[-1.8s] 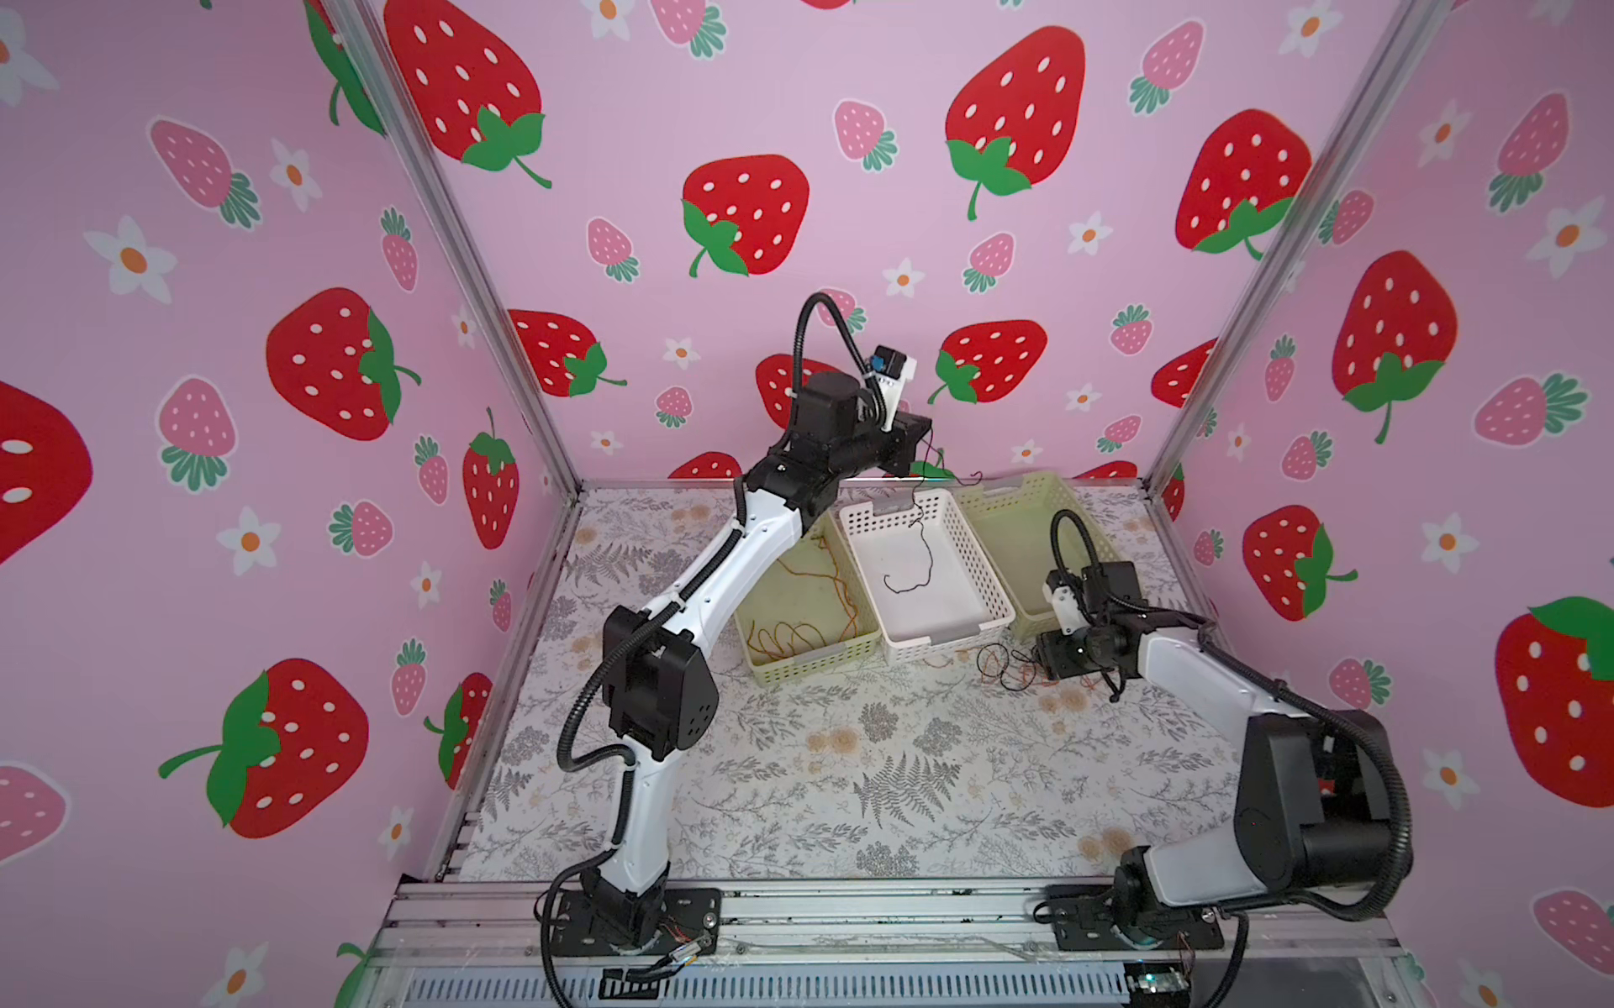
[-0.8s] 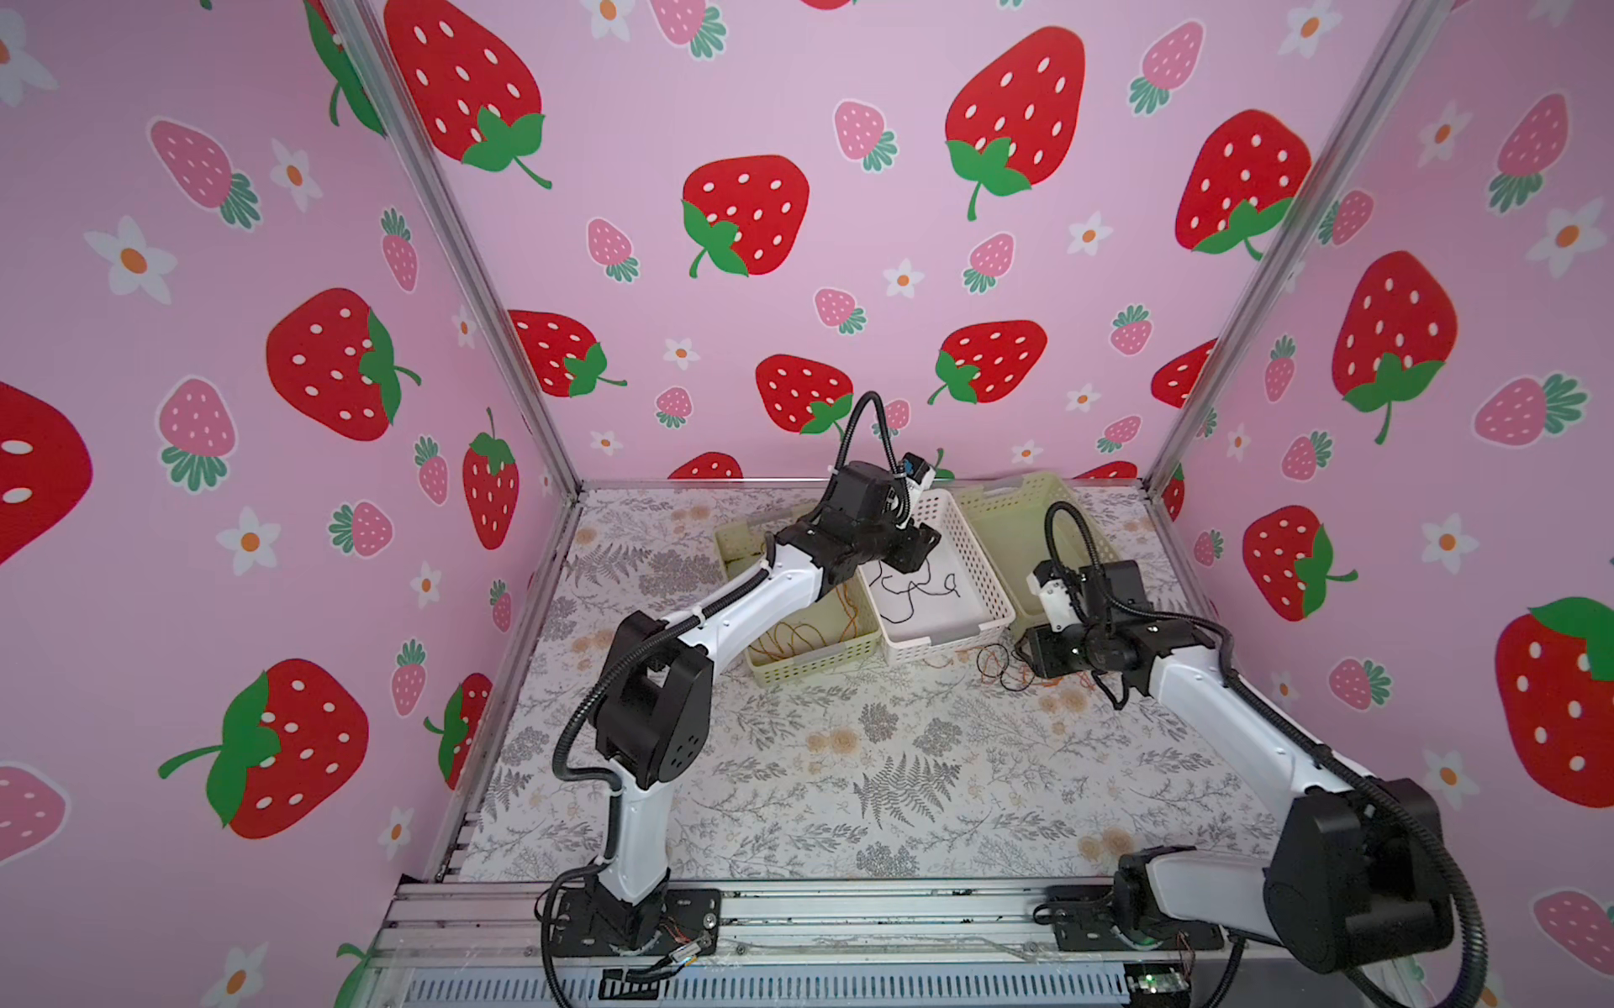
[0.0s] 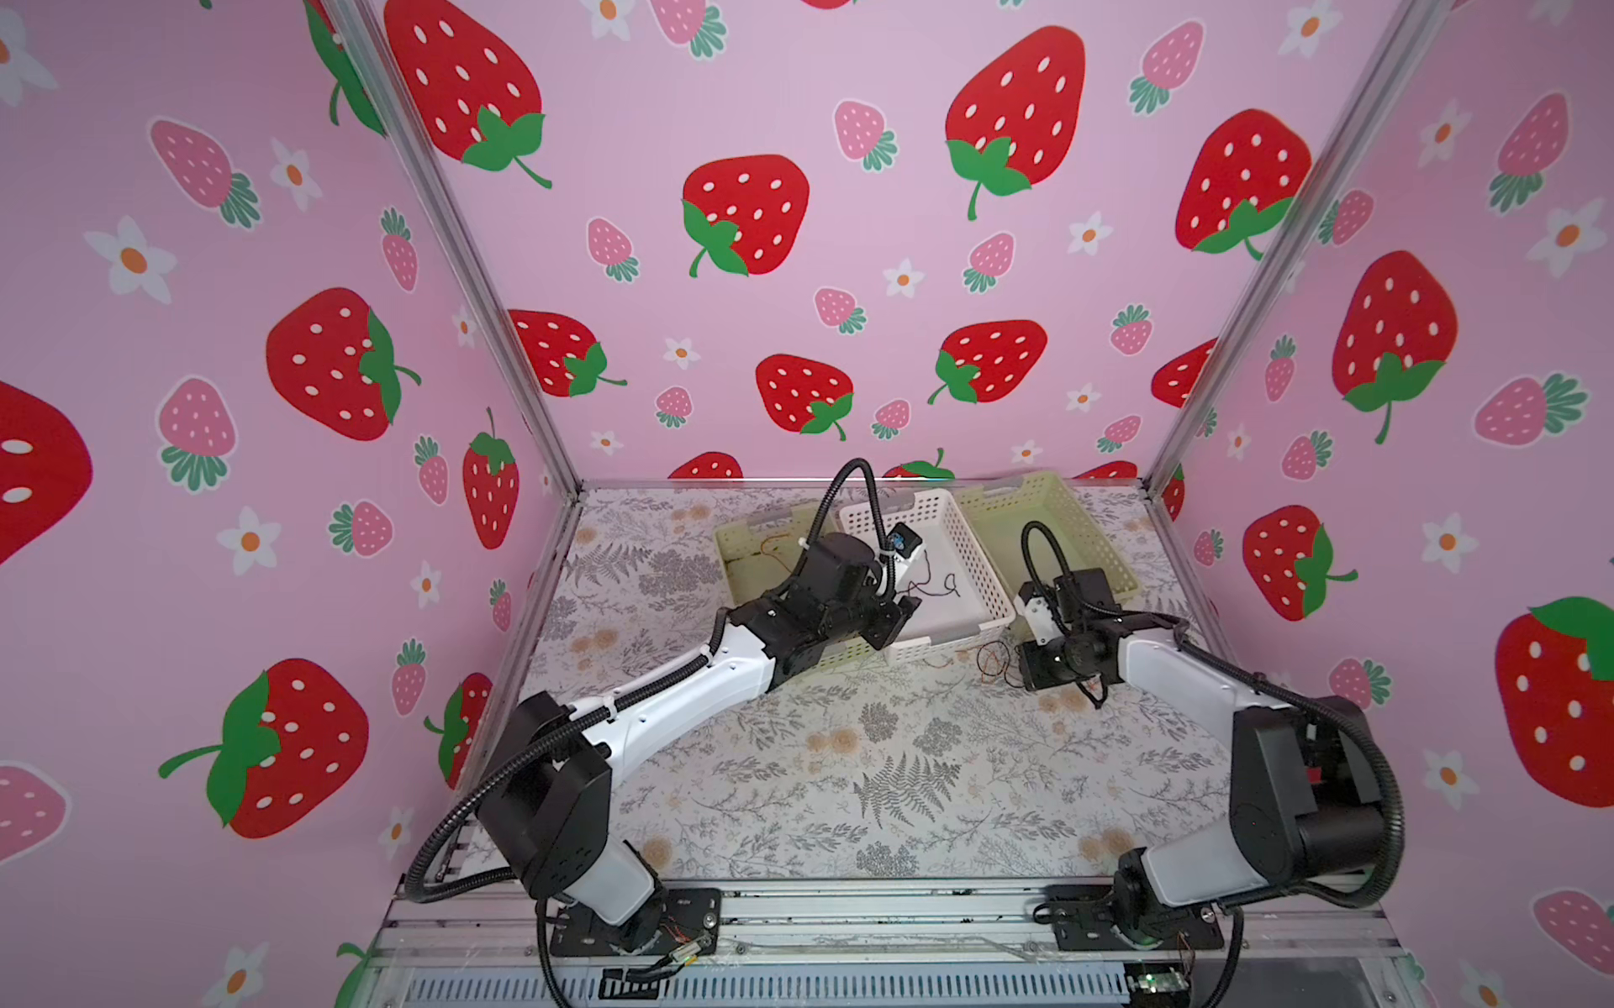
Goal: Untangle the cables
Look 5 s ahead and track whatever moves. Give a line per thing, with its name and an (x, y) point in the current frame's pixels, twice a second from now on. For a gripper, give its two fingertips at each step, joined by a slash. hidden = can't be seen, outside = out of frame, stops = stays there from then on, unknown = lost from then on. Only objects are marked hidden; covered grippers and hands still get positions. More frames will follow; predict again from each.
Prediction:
black cable: (1011, 665) (1016, 575) (1004, 555) (999, 546) (999, 537) (1002, 548) (1004, 573) (1013, 596) (1047, 602) (1063, 602) (1079, 602)
orange cable: (1016, 668) (996, 658) (998, 636) (995, 626) (999, 623) (972, 638) (890, 678) (838, 723) (828, 721) (810, 718) (791, 715)
red cable: (1034, 668) (1006, 650) (1002, 626) (997, 618) (1000, 614) (971, 631) (898, 670) (843, 718) (830, 723) (811, 721) (791, 718)
robot's left gripper: (893, 580)/(920, 603) (922, 602)/(952, 634) (949, 606)/(981, 643) (963, 606)/(1000, 645) (981, 619)/(995, 633) (954, 628)/(954, 628) (856, 682)/(856, 682) (794, 700)/(794, 700) (769, 700)/(769, 700) (757, 695)/(757, 695) (724, 690)/(724, 690)
robot's right gripper: (1021, 663)/(1021, 663) (1043, 557)/(1043, 557) (1033, 527)/(1033, 527) (1030, 519)/(1030, 519) (1032, 516)/(1032, 516) (1045, 505)/(1045, 505) (1070, 530)/(1070, 530) (1101, 562)/(1101, 562) (1147, 583)/(1147, 583) (1142, 593)/(1142, 593) (1169, 583)/(1169, 583)

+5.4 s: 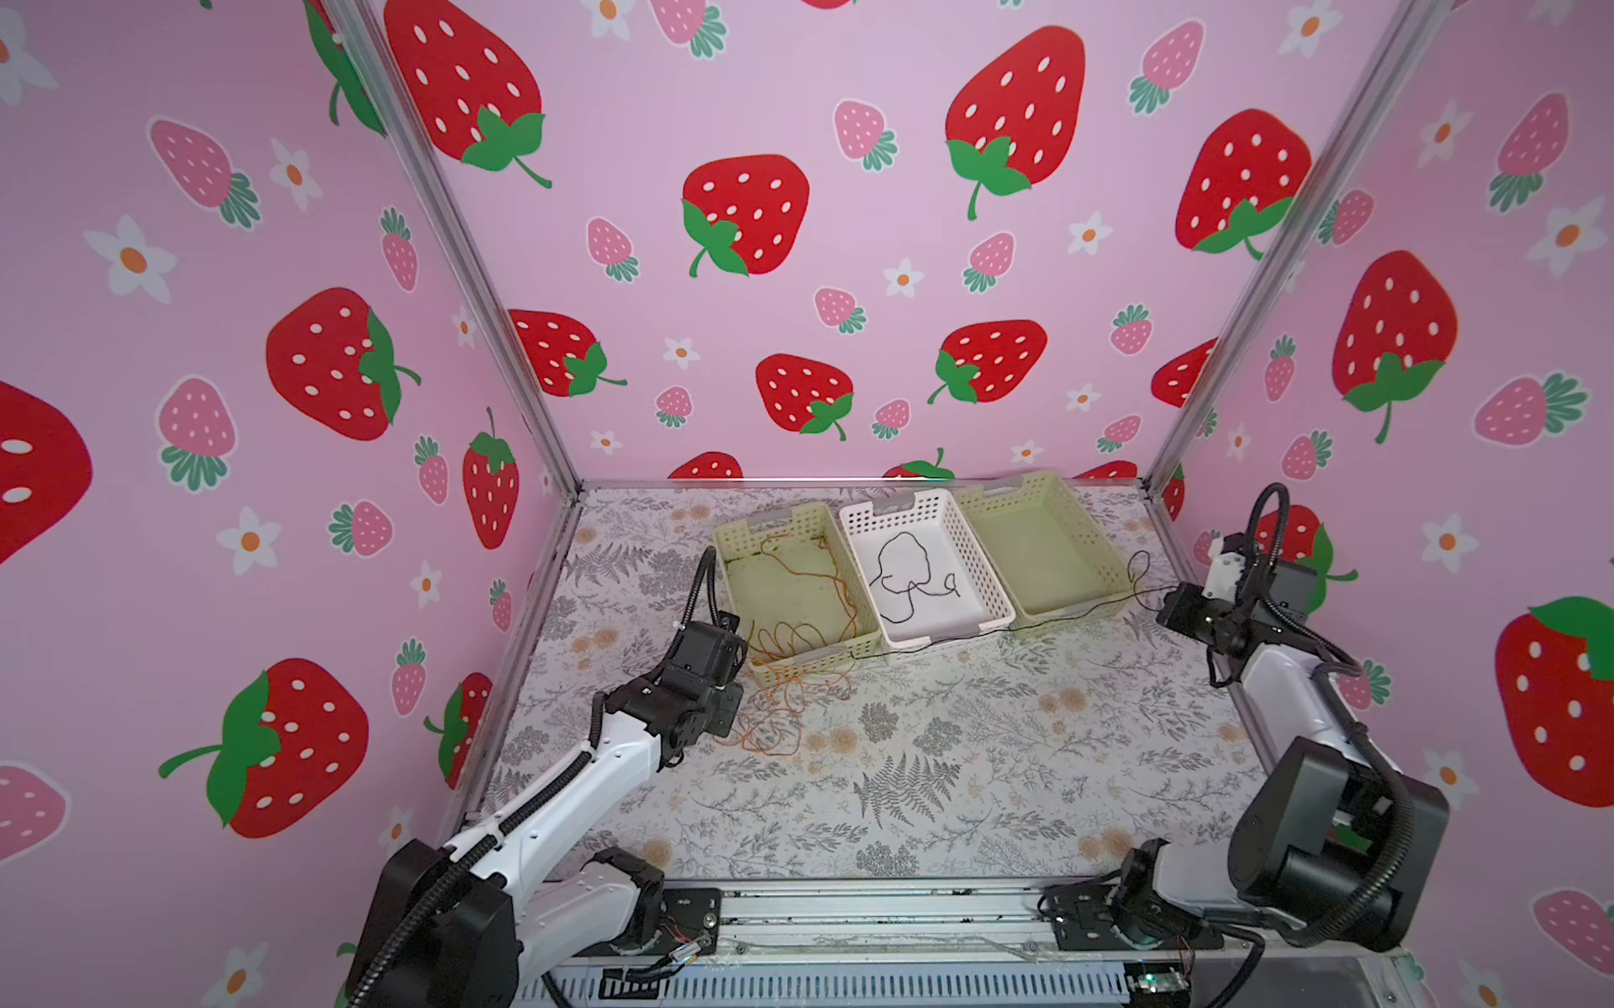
black cable: (1092, 602) (1100, 589) (1109, 575) (1047, 536) (972, 514) (933, 567) (933, 590) stops
orange cable: (774, 713) (788, 723) (802, 732) (822, 746) (844, 758) stops
red cable: (774, 716) (788, 726) (802, 737) (825, 748) (851, 758) (865, 764) stops
robot's left gripper: (708, 691)/(708, 691) (698, 689)/(698, 689) (746, 699)/(746, 699) (803, 722)/(803, 722) (839, 726)/(839, 726) (855, 726)/(855, 726) (860, 727)/(860, 727) (869, 707)/(887, 729) (797, 709)/(819, 719) (794, 726)/(815, 733) (825, 713)/(841, 726)
robot's right gripper: (1171, 595)/(1171, 595) (1196, 594)/(1196, 594) (1170, 571)/(1170, 571) (1082, 497)/(1082, 497) (983, 463)/(983, 463) (948, 530)/(948, 530) (941, 551)/(964, 543) (973, 616)/(1005, 601) (917, 702)/(937, 682) (893, 723)/(909, 700) (906, 719)/(923, 697)

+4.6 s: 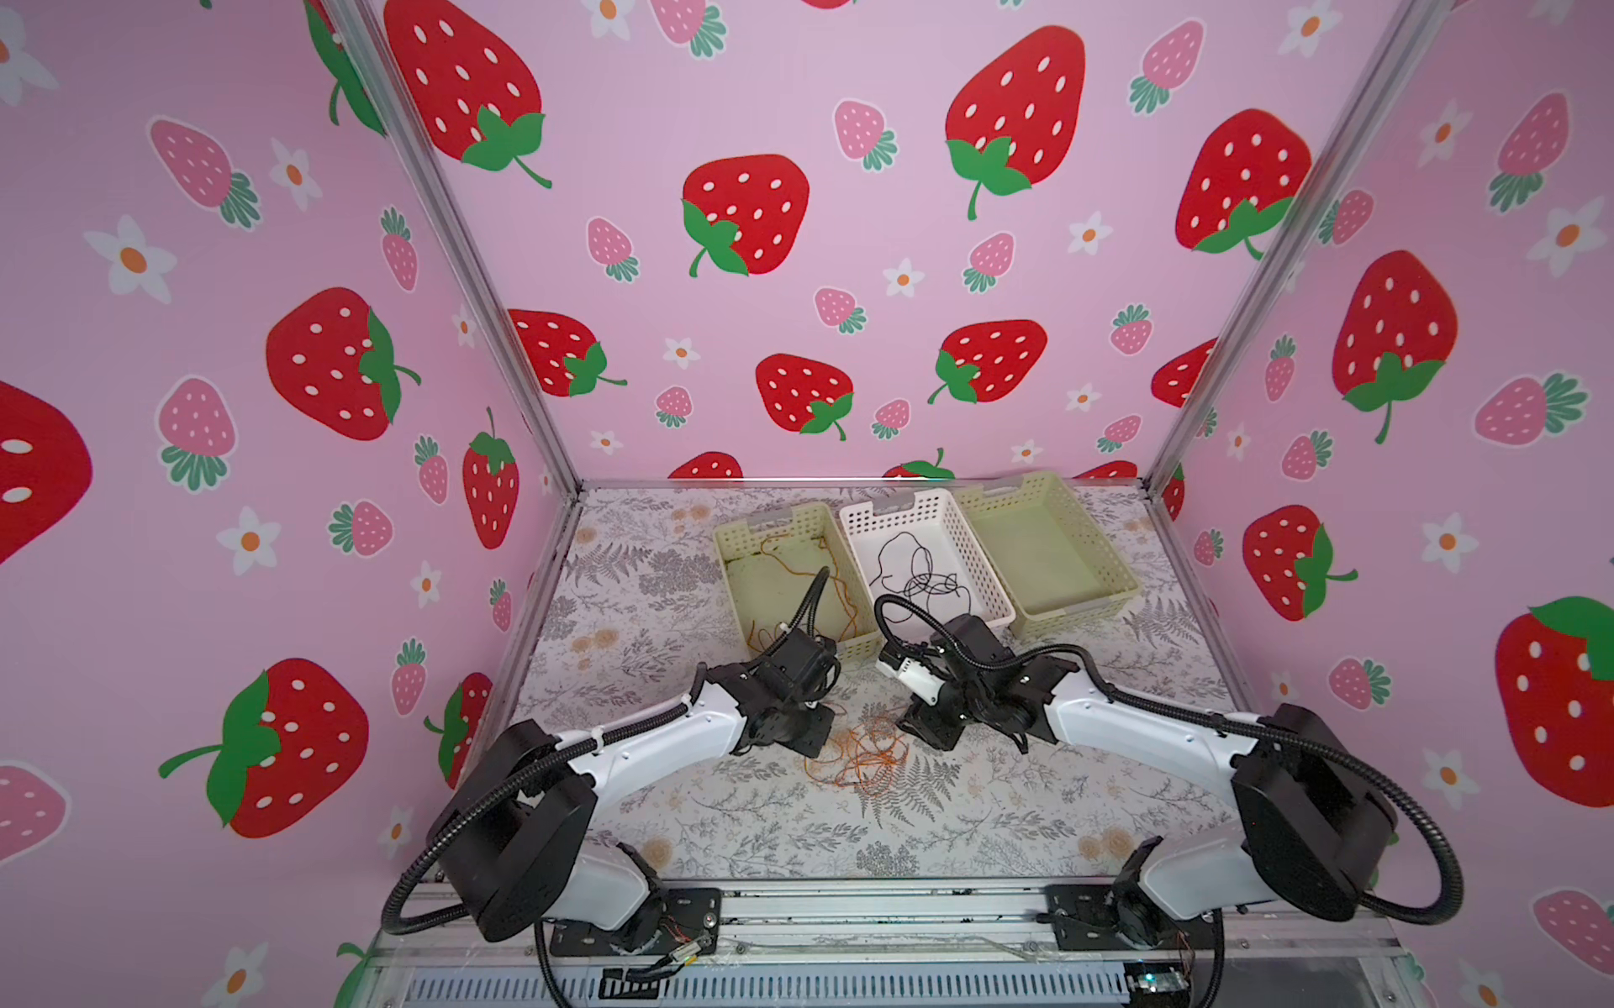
orange cable: (855, 764) (855, 764) (855, 764) (856, 762) (860, 758) (863, 753) (866, 748) (866, 736) (859, 714) (859, 704) (869, 684)
red cable: (865, 764) (865, 764) (865, 764) (866, 763) (867, 762) (869, 762) (871, 760) (871, 755) (864, 740) (867, 731) (887, 695)
robot's left gripper: (803, 723)/(823, 732) (826, 715)/(841, 728) (832, 707)/(846, 722) (833, 708)/(841, 717) (839, 686)/(839, 686) (814, 666)/(814, 666) (821, 603)/(821, 603) (839, 544)/(839, 544) (832, 514)/(832, 514) (845, 500)/(845, 500) (777, 494)/(777, 494)
robot's right gripper: (895, 722)/(910, 700) (907, 714)/(924, 693) (910, 714)/(927, 693) (913, 717)/(929, 699) (912, 718)/(928, 699) (903, 720)/(920, 698) (867, 715)/(882, 681) (845, 699)/(858, 668) (854, 691)/(866, 663) (842, 690)/(852, 656) (881, 639)/(881, 639)

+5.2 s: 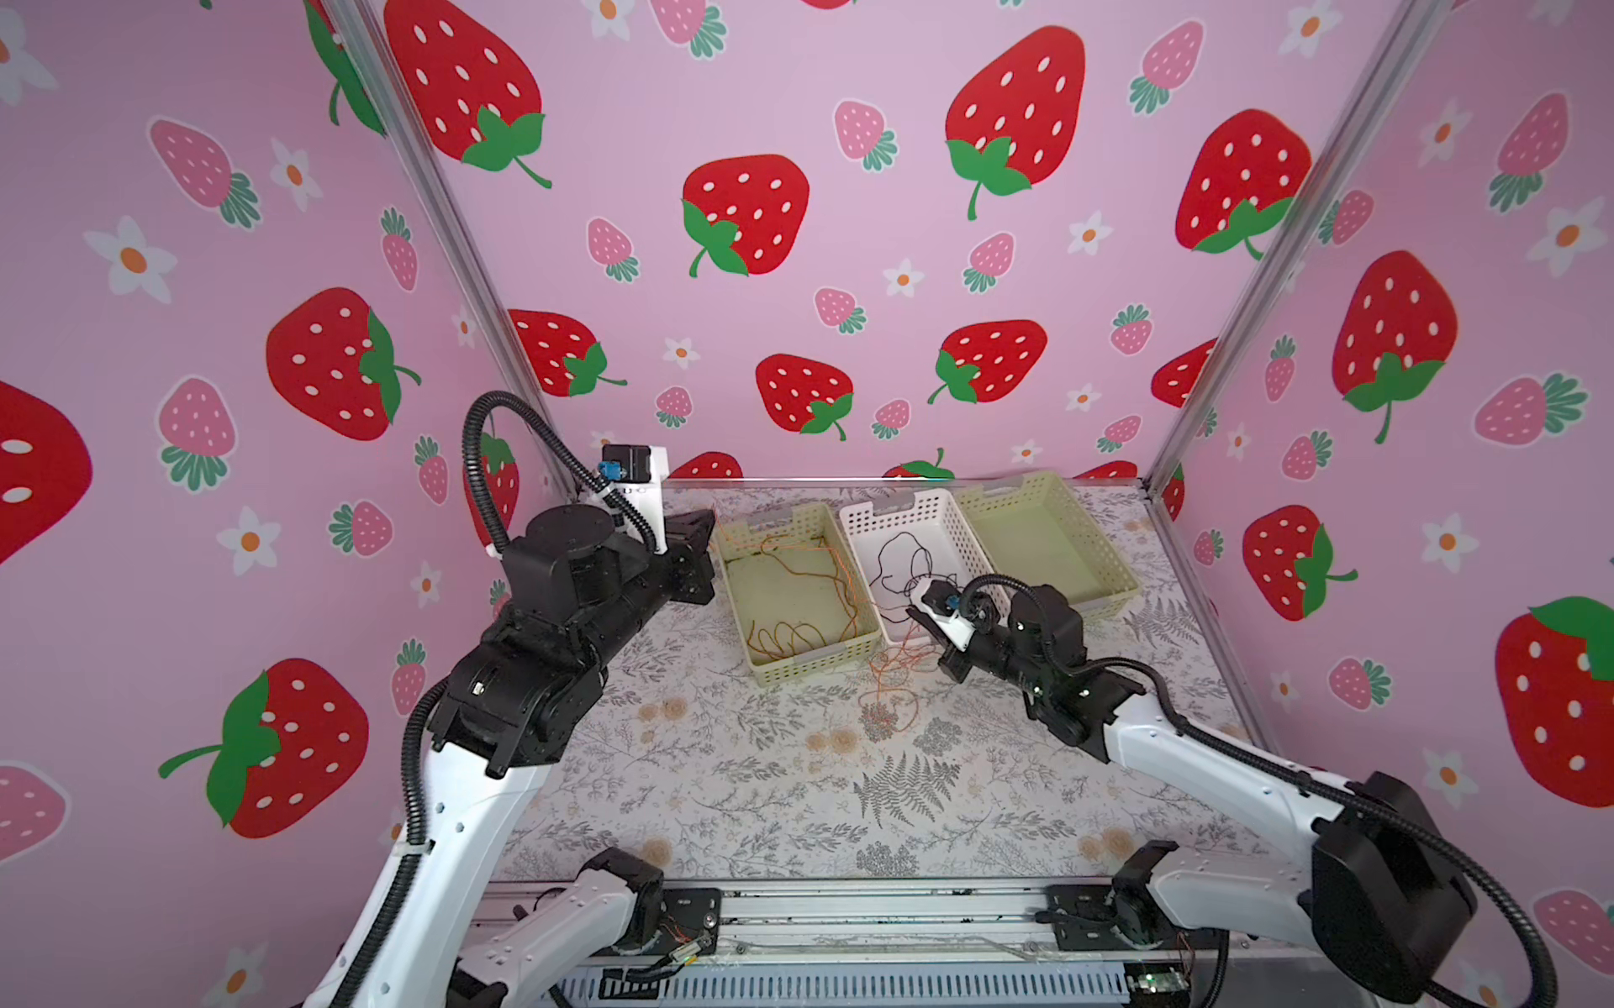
orange cable: (873, 675) (879, 694) (886, 712) (889, 713) (890, 710) (889, 706) (882, 698) (878, 693) (891, 680) (903, 665) (891, 662)
red cable: (895, 680) (894, 691) (893, 701) (893, 703) (893, 704) (892, 705) (885, 702) (882, 699) (905, 688) (932, 679) (931, 679)
robot's left gripper: (713, 515)/(713, 515) (695, 619)/(695, 619) (699, 671)/(717, 665) (773, 676)/(796, 687) (854, 646)/(875, 664) (879, 644)/(879, 644) (878, 637)/(878, 637) (886, 627)/(886, 627) (874, 614)/(874, 614) (810, 586)/(810, 586) (768, 592)/(768, 592)
robot's right gripper: (910, 612)/(910, 612) (922, 609)/(922, 609) (893, 645)/(893, 645) (879, 650)/(879, 650) (880, 644)/(880, 644) (885, 647)/(885, 646) (890, 669)/(906, 640) (893, 703)/(906, 670) (909, 670)/(909, 670) (953, 658)/(953, 658) (952, 649)/(952, 649)

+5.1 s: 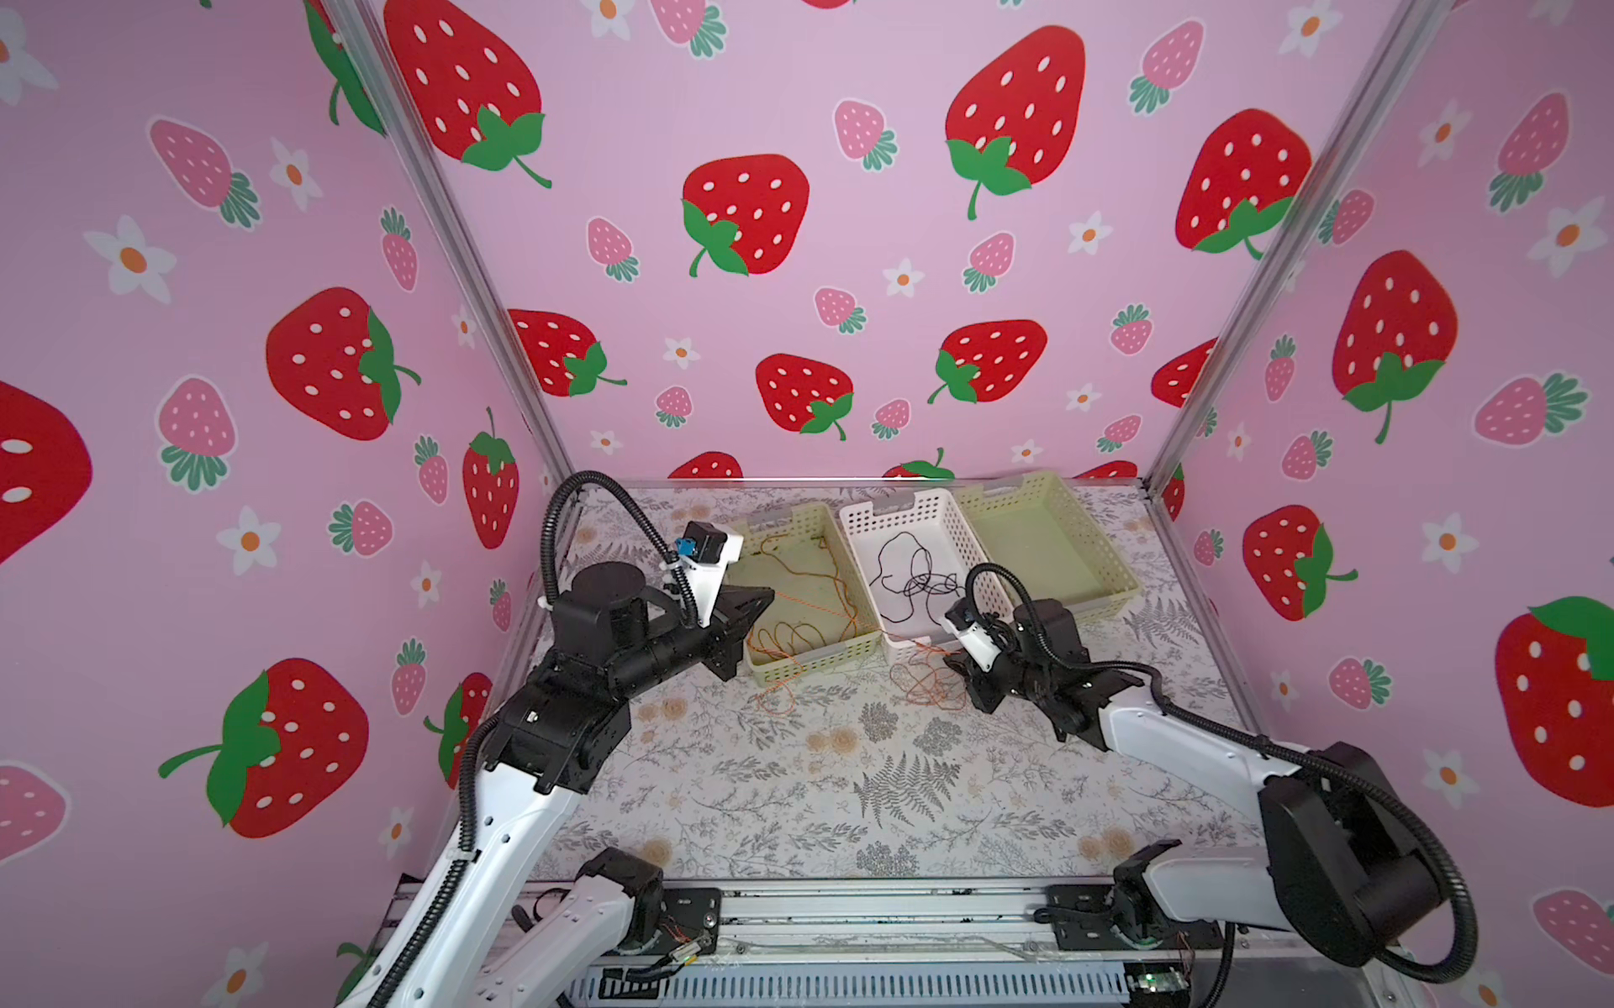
orange cable: (888, 660) (844, 688) (841, 691) (856, 688) (880, 648) (882, 626) (877, 620) (886, 649) (879, 666) (867, 667) (865, 669)
red cable: (931, 678) (857, 697) (846, 703) (857, 707) (884, 682) (905, 665) (924, 665) (917, 686) (892, 702) (873, 708) (865, 712)
robot's left gripper: (771, 593)/(771, 593) (803, 599)/(803, 599) (817, 594)/(817, 594) (868, 567)/(868, 567) (889, 527)/(889, 527) (841, 511)/(841, 511) (794, 518)/(794, 518) (853, 527)/(853, 527) (863, 518)/(863, 518) (874, 514)/(874, 514) (885, 512)/(885, 512)
robot's right gripper: (948, 656)/(948, 656) (923, 700)/(935, 684) (887, 719)/(900, 684) (866, 704)/(878, 665) (871, 681)/(872, 678) (910, 646)/(910, 646) (936, 640)/(937, 640) (933, 674)/(950, 655) (927, 671)/(946, 650) (927, 663)/(951, 640) (885, 681)/(899, 657)

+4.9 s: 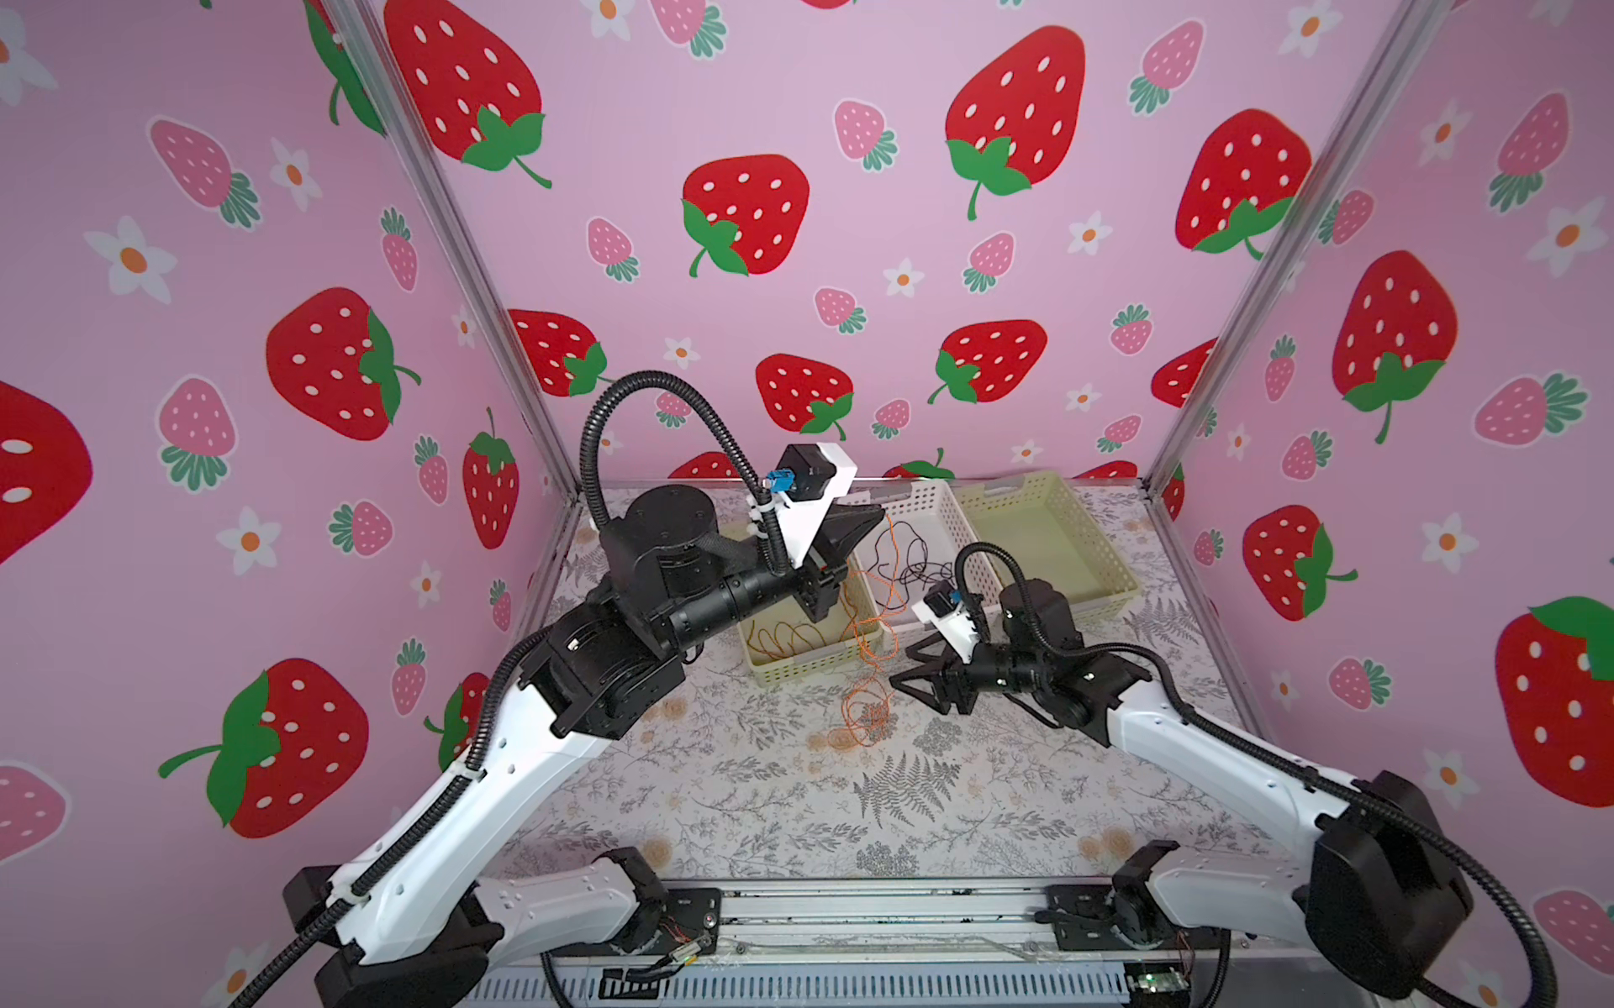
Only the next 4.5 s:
orange cable: (865, 670) (865, 663) (852, 641) (822, 600) (794, 568) (733, 578) (648, 630) (656, 647) (750, 650) (845, 654)
red cable: (865, 713) (866, 712) (884, 705) (920, 693) (934, 693) (938, 693) (954, 691) (973, 688) stops
robot's left gripper: (883, 513)/(883, 513) (885, 512)/(885, 512) (817, 482)/(817, 482) (740, 470)/(740, 470) (716, 468)/(716, 468) (695, 466)/(695, 466) (678, 455)/(678, 455) (707, 462)/(707, 462) (794, 485)/(794, 485) (894, 517)/(894, 517)
robot's right gripper: (891, 682)/(906, 656) (879, 680)/(883, 674) (926, 660)/(926, 660) (968, 682)/(968, 682) (987, 684)/(987, 684) (999, 673)/(999, 673) (1023, 663)/(1023, 663) (1015, 661)/(1036, 655) (977, 613)/(1014, 586) (893, 616)/(910, 560)

